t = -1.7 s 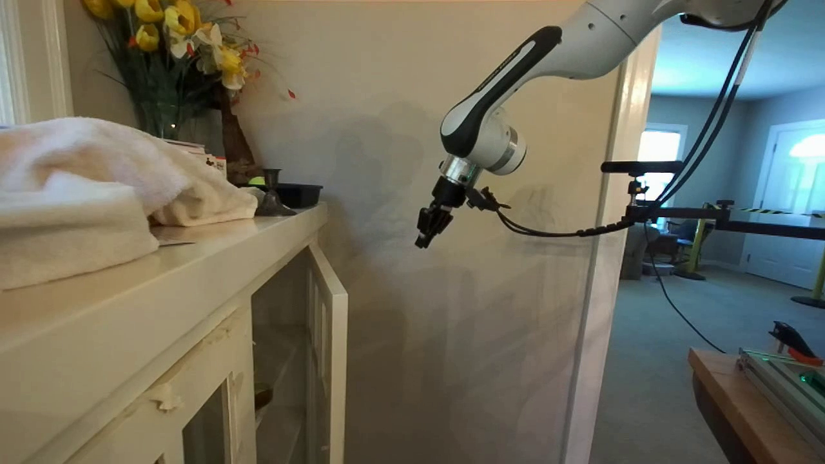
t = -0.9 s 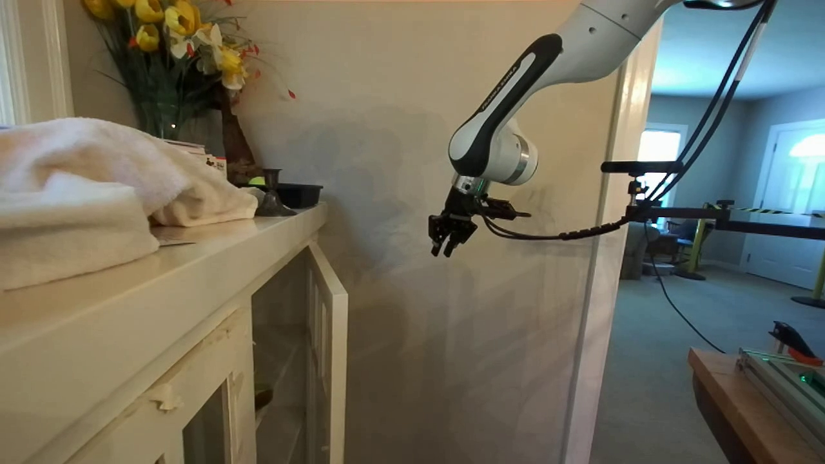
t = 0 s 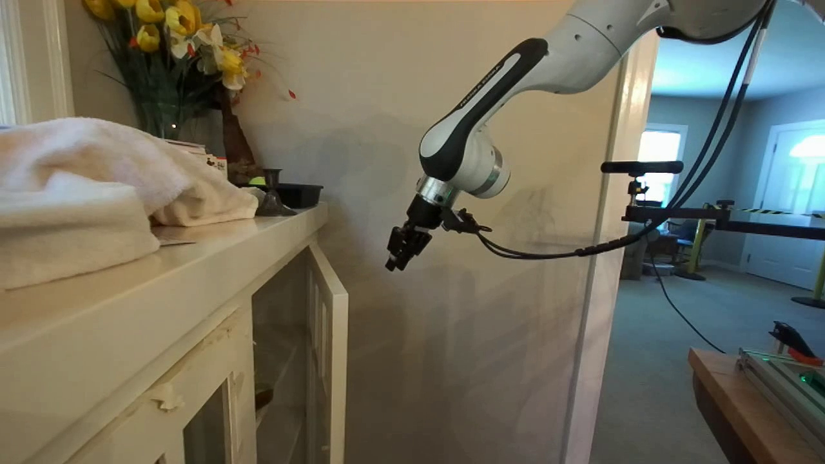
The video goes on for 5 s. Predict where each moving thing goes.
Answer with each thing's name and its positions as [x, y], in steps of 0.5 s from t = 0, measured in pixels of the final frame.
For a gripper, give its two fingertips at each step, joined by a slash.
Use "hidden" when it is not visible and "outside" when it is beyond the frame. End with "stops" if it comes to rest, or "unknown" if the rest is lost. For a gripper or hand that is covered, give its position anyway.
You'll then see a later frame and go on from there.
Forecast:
white cabinet door: [327, 362] [327, 362] [326, 362] [323, 362] [299, 363] [284, 361] stops
gripper: [401, 268]/[391, 269] [383, 281]/[383, 281] [366, 289]/[367, 289] [339, 307]/[339, 307] [309, 327]/[309, 327] [279, 334]/[279, 334] [312, 295]/[312, 295] [356, 245]/[356, 245] [393, 211]/[392, 211] [405, 193]/[405, 193] [382, 179]/[382, 179]

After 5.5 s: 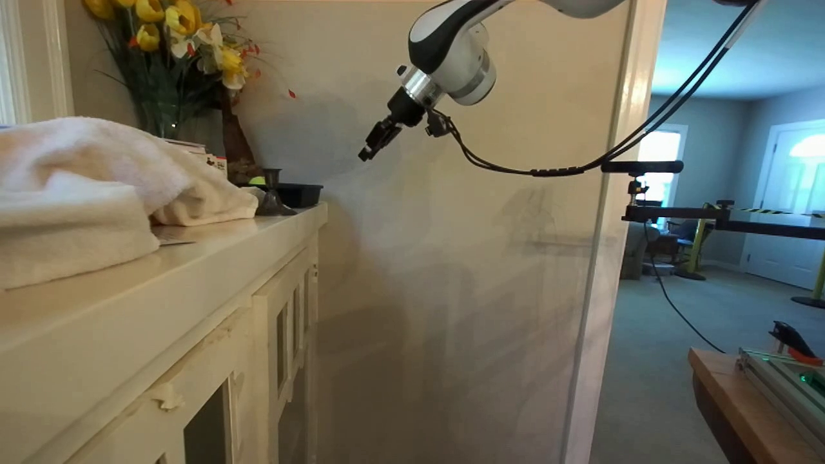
dark metal candle holder: [271, 196] [271, 196] [271, 196] [271, 196] [271, 196] [271, 196] [271, 196] [271, 196] [271, 196] [270, 190] [270, 176]
gripper: [369, 157]/[364, 159] [401, 157]/[387, 155] [402, 167]/[389, 164] [397, 170]/[385, 165] [351, 155]/[344, 141] [311, 138]/[310, 123] [283, 155]/[281, 147] [273, 166]/[273, 163] [267, 174]/[267, 174] [265, 174]/[266, 175] [267, 145]/[266, 146]

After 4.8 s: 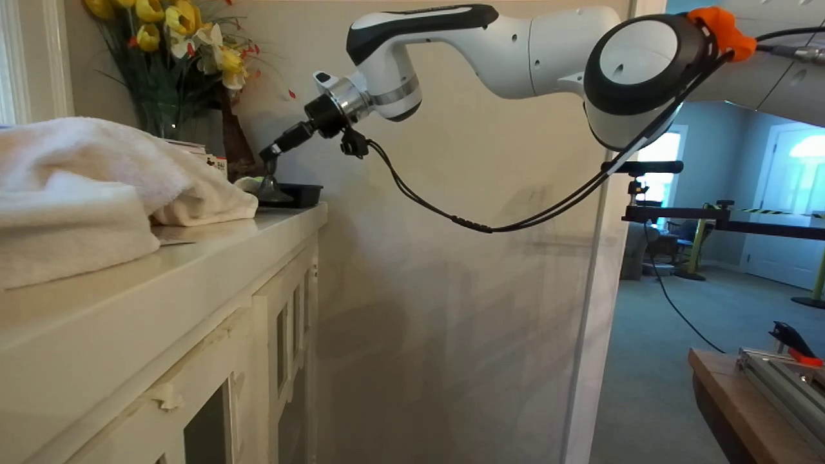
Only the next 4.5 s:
dark metal candle holder: [269, 183] [272, 164] [275, 146] [283, 156] [286, 171] [287, 176] [293, 184] stops
gripper: [265, 159]/[265, 160] [271, 128]/[268, 130] [276, 119]/[271, 123] [285, 130]/[278, 134] [290, 146]/[282, 150] [290, 148]/[282, 152] [297, 137]/[281, 144] [280, 87]/[267, 87] [287, 66]/[277, 51] [309, 74]/[297, 60]

